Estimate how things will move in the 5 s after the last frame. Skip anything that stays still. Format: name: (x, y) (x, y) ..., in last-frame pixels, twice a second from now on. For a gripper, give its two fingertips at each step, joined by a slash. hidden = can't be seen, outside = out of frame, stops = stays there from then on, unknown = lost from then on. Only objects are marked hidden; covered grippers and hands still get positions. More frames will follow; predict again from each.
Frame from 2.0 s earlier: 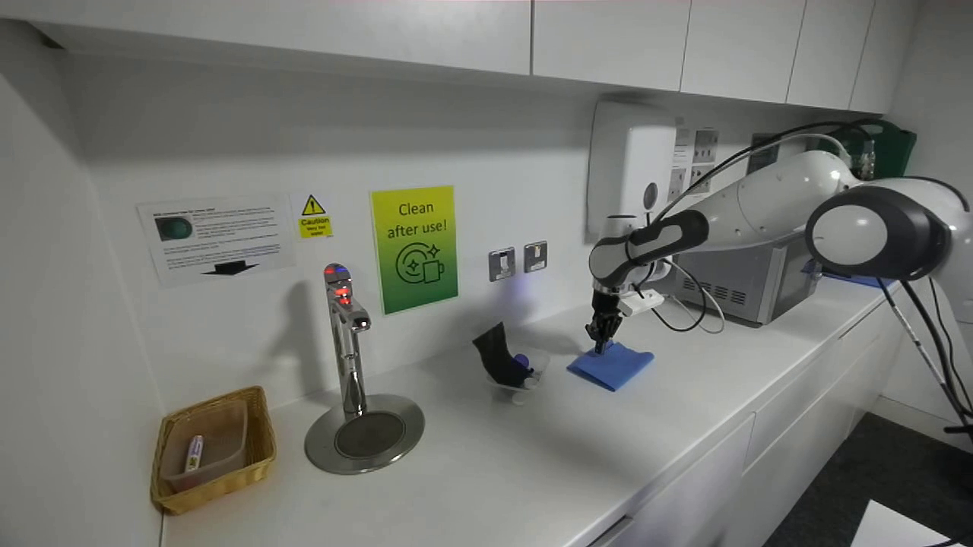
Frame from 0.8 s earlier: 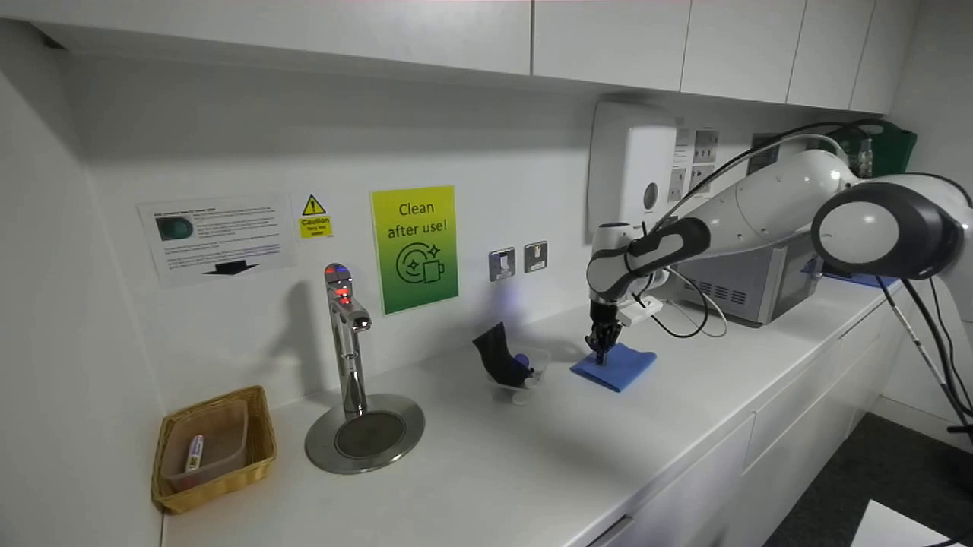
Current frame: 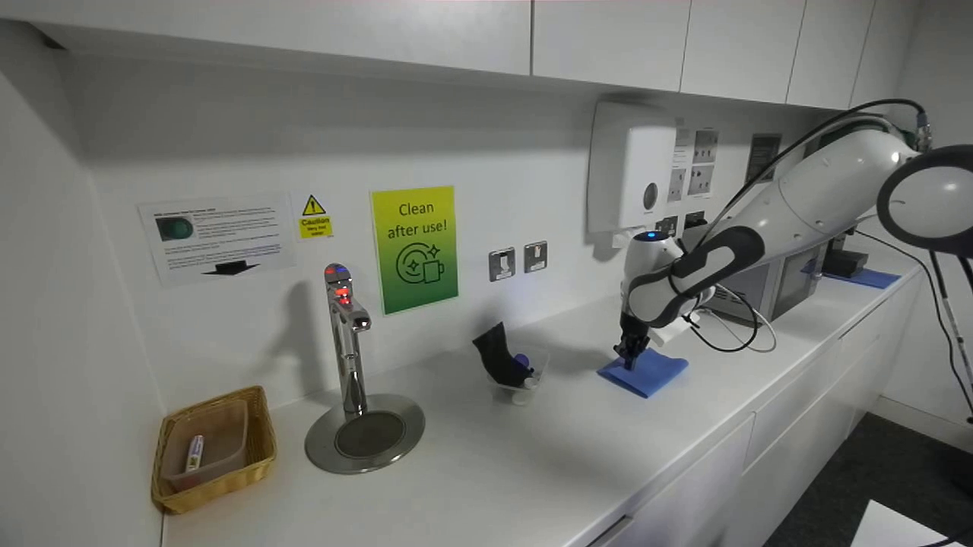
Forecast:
blue cloth: (643, 371) (664, 376) (685, 377) (703, 375) (717, 368) (730, 361) (722, 351) (708, 343) (681, 337) (651, 336) (624, 339)
gripper: (629, 367)/(629, 367) (649, 372)/(648, 372) (668, 373)/(668, 373) (688, 370)/(688, 370) (709, 365)/(709, 365) (714, 355)/(714, 355) (710, 346)/(710, 346) (695, 338)/(695, 338) (669, 333)/(669, 333) (639, 332)/(638, 332) (611, 336)/(611, 336)

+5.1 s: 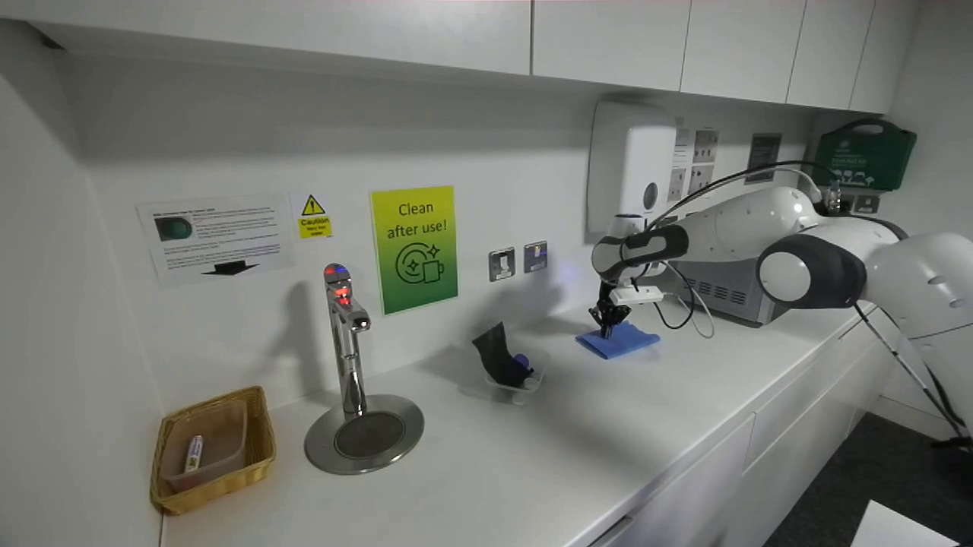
blue cloth: (617, 340) (601, 346) (584, 352) (578, 359) (594, 371) (612, 381) (637, 389) (662, 396) (702, 387) (737, 376) (747, 364)
gripper: (605, 337)/(605, 337) (589, 340)/(589, 340) (568, 347)/(568, 347) (564, 357)/(564, 357) (578, 367)/(578, 367) (599, 380)/(598, 381) (623, 394)/(623, 394) (646, 391)/(646, 391) (685, 381)/(685, 381) (723, 371)/(723, 371) (731, 358)/(731, 357)

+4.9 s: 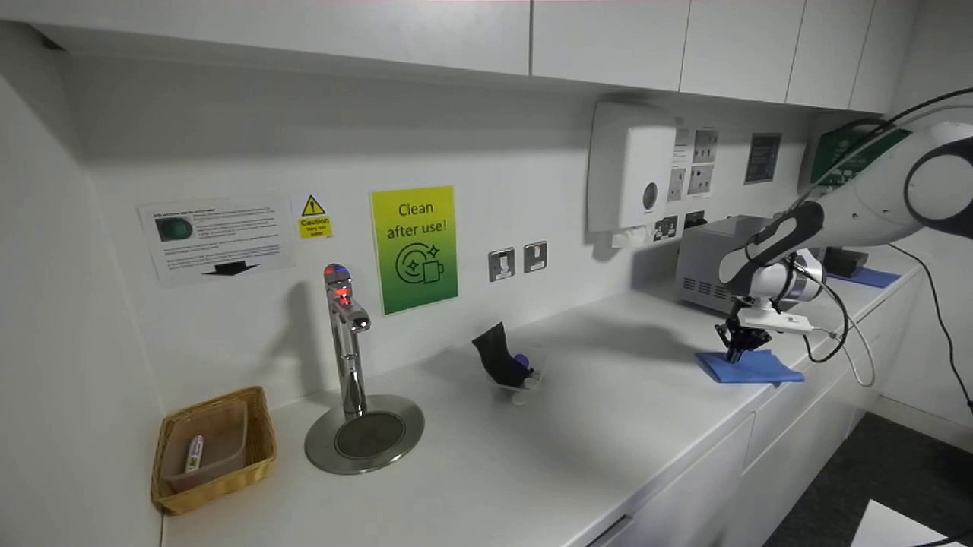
blue cloth: (748, 366) (743, 356) (729, 347) (697, 339) stops
gripper: (732, 361)/(731, 361) (728, 350)/(727, 350) (715, 342)/(715, 342) (682, 334)/(682, 334) (655, 326)/(654, 326) (628, 320)/(628, 320) (616, 314)/(616, 314) (634, 319)/(634, 319) (659, 343)/(659, 343) (695, 338)/(695, 338) (718, 345)/(718, 345)

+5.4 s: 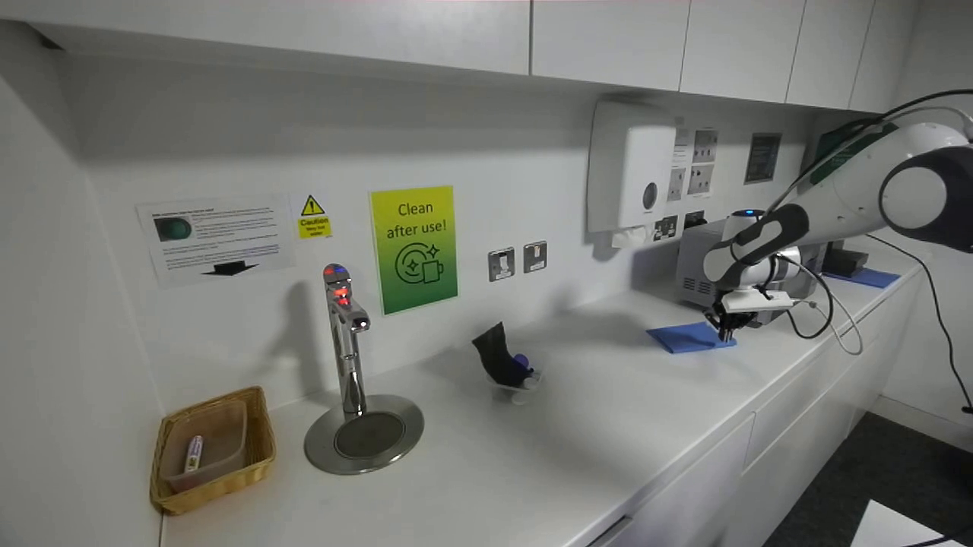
blue cloth: (690, 337) (690, 337) (690, 337) (676, 335) (661, 333) (657, 333) (657, 333) (657, 333) (657, 333) (653, 333) (647, 333)
gripper: (724, 340)/(724, 340) (719, 330)/(719, 330) (707, 336)/(707, 336) (686, 334)/(686, 334) (656, 331)/(656, 331) (630, 325)/(629, 325) (637, 317)/(637, 317) (649, 324)/(648, 324) (654, 338)/(654, 339) (653, 338)/(652, 338) (644, 338)/(643, 338)

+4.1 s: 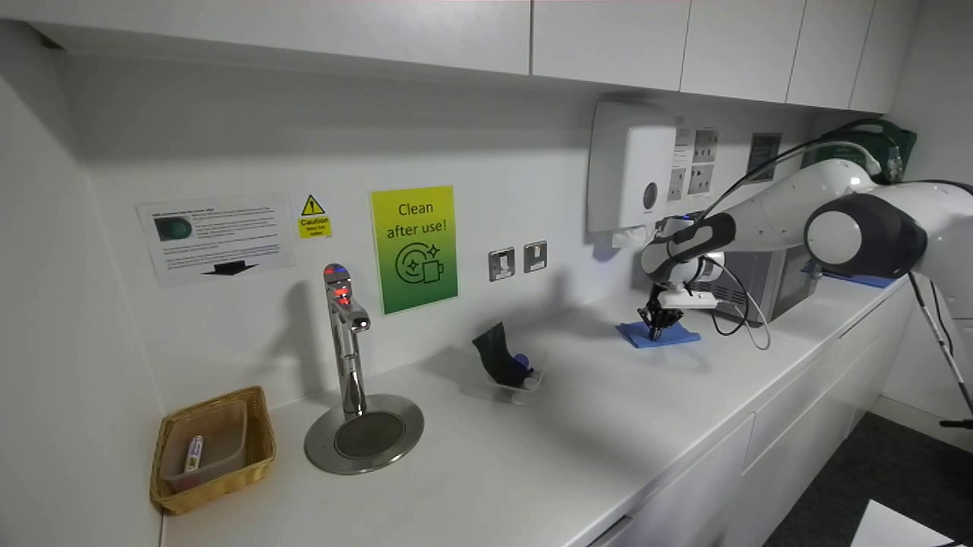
blue cloth: (657, 333) (651, 333) (644, 333) (625, 334) (604, 335) (582, 340) (565, 348) (567, 355) (586, 364) (607, 373) (629, 382)
gripper: (654, 339)/(653, 339) (651, 338)/(651, 338) (639, 338)/(639, 338) (619, 339)/(619, 339) (598, 342)/(597, 342) (577, 346)/(577, 346) (563, 353)/(563, 354) (565, 362)/(565, 363) (585, 372)/(584, 372) (607, 386)/(607, 386) (628, 395)/(628, 395)

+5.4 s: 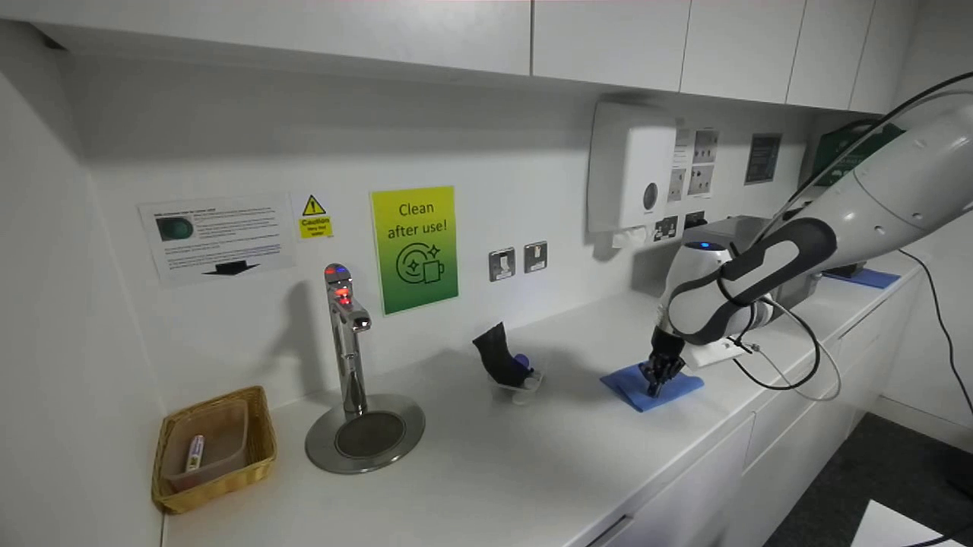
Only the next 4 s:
blue cloth: (652, 384) (683, 376) (695, 365) (690, 352) (681, 340) (658, 338) (644, 338) stops
gripper: (652, 394)/(651, 394) (680, 384)/(680, 384) (689, 372)/(689, 372) (684, 357)/(683, 357) (672, 344)/(671, 344) (643, 330)/(643, 330) (613, 317)/(613, 317) (618, 315)/(618, 315) (644, 329)/(640, 330)

